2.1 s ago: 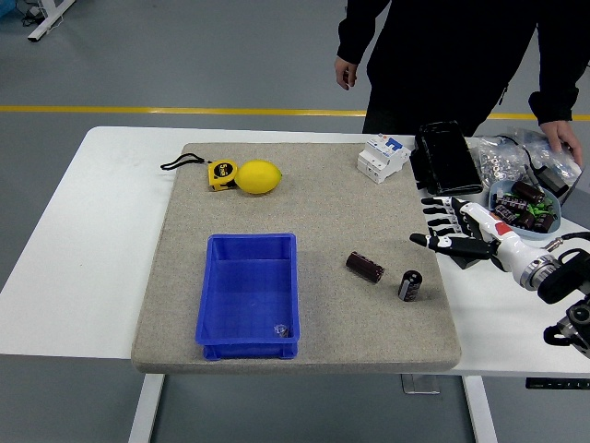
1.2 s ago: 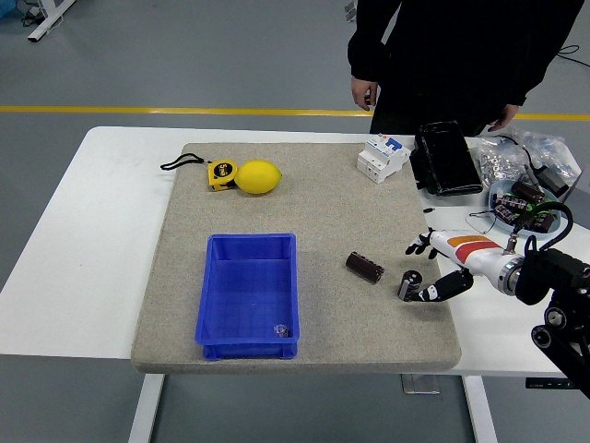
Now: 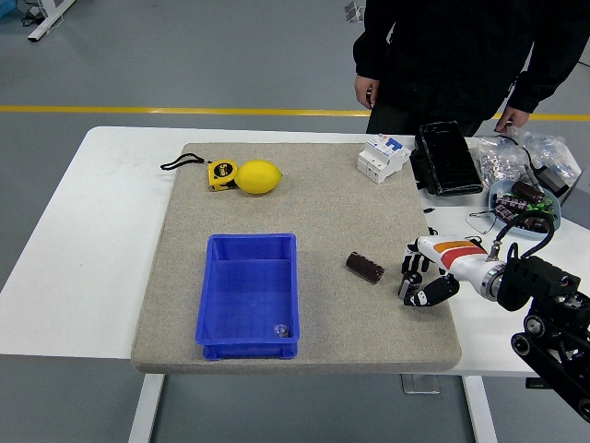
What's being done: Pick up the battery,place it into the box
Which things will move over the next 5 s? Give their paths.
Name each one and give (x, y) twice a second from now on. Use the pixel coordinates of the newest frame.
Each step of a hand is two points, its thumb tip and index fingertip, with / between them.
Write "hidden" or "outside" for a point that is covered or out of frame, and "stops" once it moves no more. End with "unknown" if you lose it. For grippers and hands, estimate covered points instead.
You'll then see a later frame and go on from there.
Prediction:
five-fingered robot hand: (406, 302)/(402, 272) (400, 299)/(398, 274) (399, 295)/(399, 280) (399, 296)/(399, 280) (397, 295)/(398, 280) (399, 296)/(398, 278) (399, 289)/(397, 272) (398, 290)/(398, 264) (401, 299)/(402, 263) (408, 305)/(409, 268) (408, 299)/(413, 275)
human hand on the left: (372, 104)/(370, 109) (355, 98)/(352, 101) (324, 75)/(323, 79) (318, 69)/(319, 73) (313, 71)/(312, 76) stops
human hand on the right: (497, 131)/(503, 133) (482, 122)/(484, 131) (418, 105)/(417, 114) (415, 95)/(415, 104) (415, 92)/(415, 102) (412, 94)/(413, 104) stops

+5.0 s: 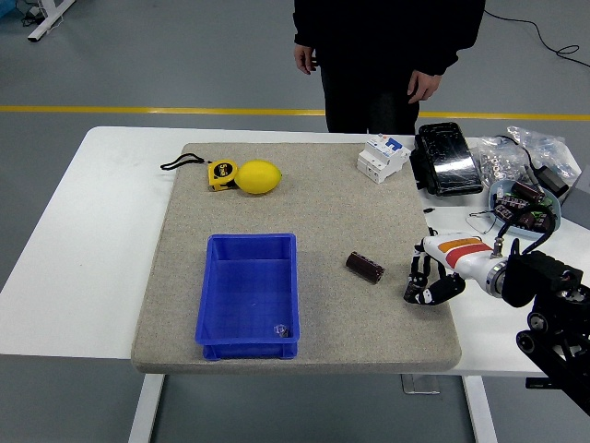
dark cylindrical battery: (415, 287) (416, 284) (415, 281) (411, 276) (377, 254) (285, 253) (245, 292) (246, 320) (230, 326) (223, 329) (223, 329)
five-fingered robot hand: (408, 299)/(413, 275) (410, 296)/(415, 272) (409, 294)/(415, 269) (406, 289)/(411, 264) (373, 269)/(378, 241) (283, 269)/(281, 240) (245, 306)/(238, 277) (245, 295)/(233, 234) (311, 265)/(295, 209) (352, 279)/(324, 232) (367, 285)/(334, 245)

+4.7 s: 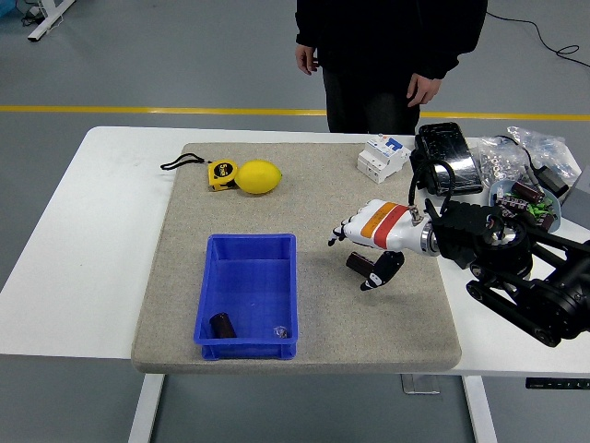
dark cylindrical battery: (365, 268) (365, 268) (365, 268) (367, 268) (367, 267) (362, 259) (331, 246) (267, 249) (262, 287) stops
five-fingered robot hand: (361, 287)/(329, 244) (371, 284)/(337, 247) (379, 282)/(345, 250) (381, 280)/(351, 251) (381, 279)/(352, 251) (376, 272)/(347, 242) (345, 261)/(316, 228) (283, 264)/(248, 231) (276, 292)/(231, 240) (296, 251)/(271, 188) (324, 214)/(322, 157)
human hand on the right: (407, 97)/(408, 106) (411, 96)/(411, 106) (413, 96)/(413, 105) (411, 97)/(411, 106) (414, 96)/(415, 105) (413, 95)/(414, 104) (412, 94)/(413, 104) (410, 96)/(411, 104) (410, 96)/(411, 104) (405, 101)/(405, 109) (429, 113)/(430, 121)

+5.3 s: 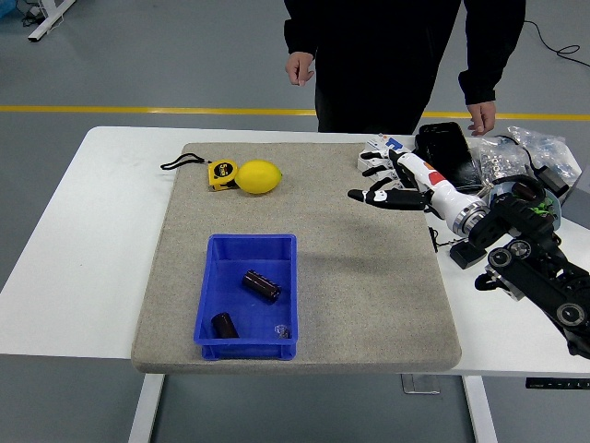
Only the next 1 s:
five-fingered robot hand: (348, 194)/(361, 156) (396, 165)/(401, 155) (413, 162)/(410, 155)
human hand on the left: (302, 84)/(296, 85) (255, 51)/(255, 60) (249, 275)/(231, 285)
human hand on the right: (469, 127)/(474, 134) (431, 124)/(435, 131) (415, 99)/(412, 110)

